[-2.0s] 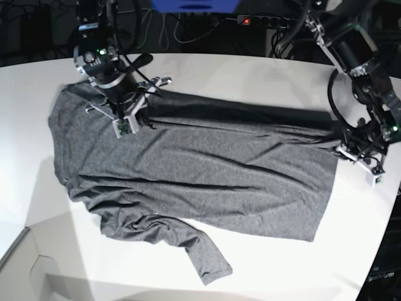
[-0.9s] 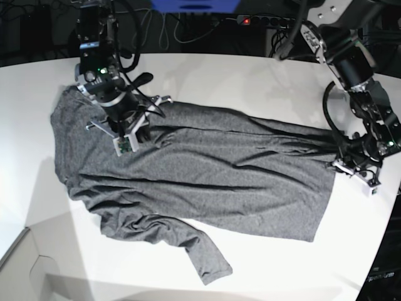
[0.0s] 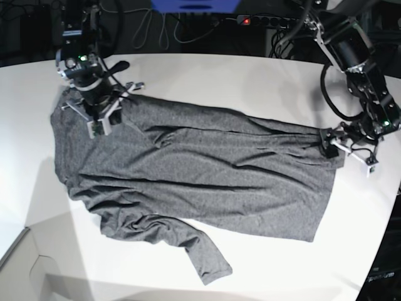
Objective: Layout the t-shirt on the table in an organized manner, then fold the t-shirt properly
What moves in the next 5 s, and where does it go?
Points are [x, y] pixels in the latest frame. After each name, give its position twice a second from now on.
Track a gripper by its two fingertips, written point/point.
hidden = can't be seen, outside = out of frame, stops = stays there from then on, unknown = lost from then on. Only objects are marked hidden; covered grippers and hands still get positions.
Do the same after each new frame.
robot's left gripper: [352, 142]/[321, 149] [341, 145]/[312, 154] [338, 148]/[311, 158] [338, 148]/[310, 158] [338, 148]/[310, 158] [338, 148]/[310, 158] [338, 147]/[310, 158] [338, 146]/[311, 156] [340, 145]/[313, 155] stops
robot's right gripper: [121, 119]/[117, 120] [85, 111]/[71, 112] [99, 101]/[85, 105] [101, 102]/[94, 105] [101, 103]/[100, 104] [105, 103]/[96, 106] [106, 100]/[100, 102] [101, 110]/[100, 111] [97, 125]/[95, 125] [95, 125]/[89, 128] [70, 130]/[58, 132]

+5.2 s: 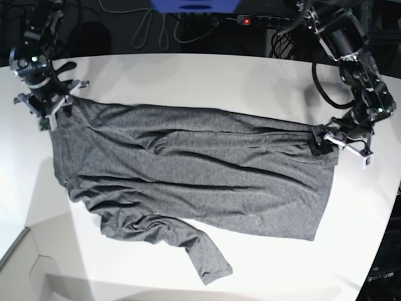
grey long-sleeved t-shirt: [189, 176] [189, 176] [189, 174] [189, 172] [188, 167] [196, 147] [202, 139] stops
robot's left gripper: [341, 141]/[312, 150] [337, 143]/[309, 153] [314, 146]/[307, 147] [317, 143]/[315, 143] [324, 135]/[322, 135] [343, 106]/[341, 106] [347, 100]/[345, 100] [352, 99]/[341, 100] [358, 100]/[345, 101] [361, 103]/[349, 103] [381, 106]/[368, 108]
robot's right gripper: [70, 115]/[58, 117] [76, 101]/[61, 103] [82, 102]/[65, 105] [84, 105]/[67, 107] [75, 93]/[73, 93] [75, 69]/[73, 69] [87, 60]/[85, 60] [85, 59]/[83, 60] [83, 62]/[65, 68] [82, 64]/[64, 70] [69, 91]/[49, 96]

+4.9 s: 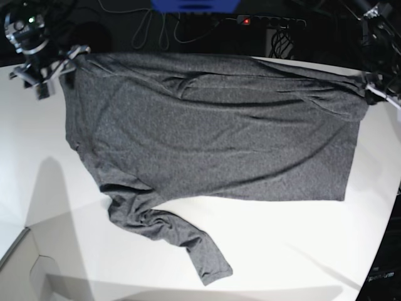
grey long-sleeved t-shirt: [202, 138] [202, 138] [202, 138] [202, 138] [202, 138] [202, 138] [202, 138] [202, 139] [203, 138] [203, 137] [204, 130]
robot's left gripper: [380, 99]/[368, 101] [386, 157]/[362, 162] [363, 181]/[338, 184] [349, 191]/[326, 195] [337, 195]/[314, 199] [346, 192]/[322, 196] [345, 191]/[320, 194] [335, 192]/[331, 193] [332, 194]/[331, 194] [344, 190]/[342, 190] [349, 185]/[348, 185]
robot's right gripper: [74, 83]/[56, 88] [79, 149]/[56, 156] [105, 187]/[86, 190] [108, 182]/[96, 182] [105, 180]/[104, 180] [106, 180]/[105, 180] [106, 180]/[105, 180] [105, 180]/[104, 180] [92, 185]/[91, 185] [93, 173]/[92, 174] [87, 155]/[86, 155]

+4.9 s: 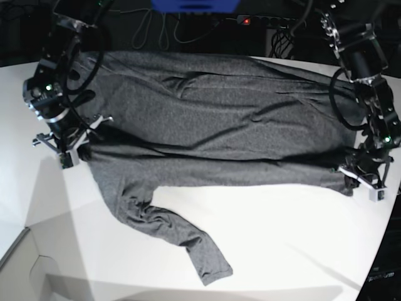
grey long-sleeved t-shirt: [204, 132] [203, 122] [201, 119] [198, 115] [197, 113] [197, 111] stops
robot's left gripper: [348, 186]/[347, 187] [364, 166]/[363, 167] [371, 147]/[370, 148] [369, 133]/[368, 134] [369, 127]/[368, 128] [368, 121]/[367, 121] [368, 105]/[361, 107] [371, 105]/[359, 109] [371, 103]/[359, 107] [361, 106]/[349, 108] [360, 105]/[348, 107]
robot's right gripper: [90, 158]/[89, 158] [80, 141]/[79, 142] [82, 114]/[80, 115] [84, 96]/[83, 97] [84, 91]/[83, 91] [79, 84]/[78, 84] [87, 77]/[86, 77] [77, 83]/[61, 87] [87, 138]/[70, 142] [154, 201]/[140, 205] [158, 206]/[145, 206]

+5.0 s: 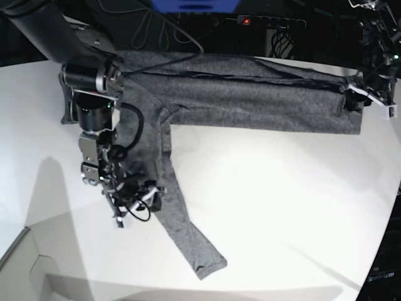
grey long-sleeved t-shirt: [195, 110] [195, 110] [195, 109] [204, 98] stops
robot's left gripper: [360, 105]/[348, 107] [360, 105]/[348, 107] [362, 107]/[350, 109] [363, 112]/[351, 114] [363, 113]/[351, 114] [382, 116]/[370, 119] [372, 148]/[357, 149] [253, 158]/[222, 139] [230, 149]/[201, 130] [231, 147]/[204, 130] [220, 140]/[217, 138]
robot's right gripper: [158, 206]/[145, 206] [173, 200]/[166, 201] [165, 210]/[163, 210] [236, 161]/[234, 162] [278, 124]/[276, 126] [290, 95]/[283, 108] [201, 133]/[186, 145] [114, 135]/[99, 140] [115, 130]/[99, 135] [115, 127]/[99, 132] [114, 124]/[99, 129]

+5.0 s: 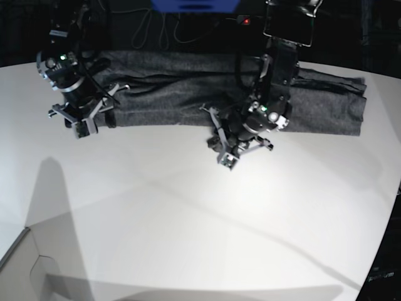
robot's left gripper: [220, 140]/[217, 138] [296, 161]/[294, 160] [361, 128]/[360, 128] [357, 114]/[356, 115] [368, 110]/[350, 118] [378, 108]/[360, 114] [370, 107]/[351, 109] [376, 111]/[358, 115] [370, 108]/[353, 112] [359, 113]/[342, 116] [358, 112]/[341, 116]

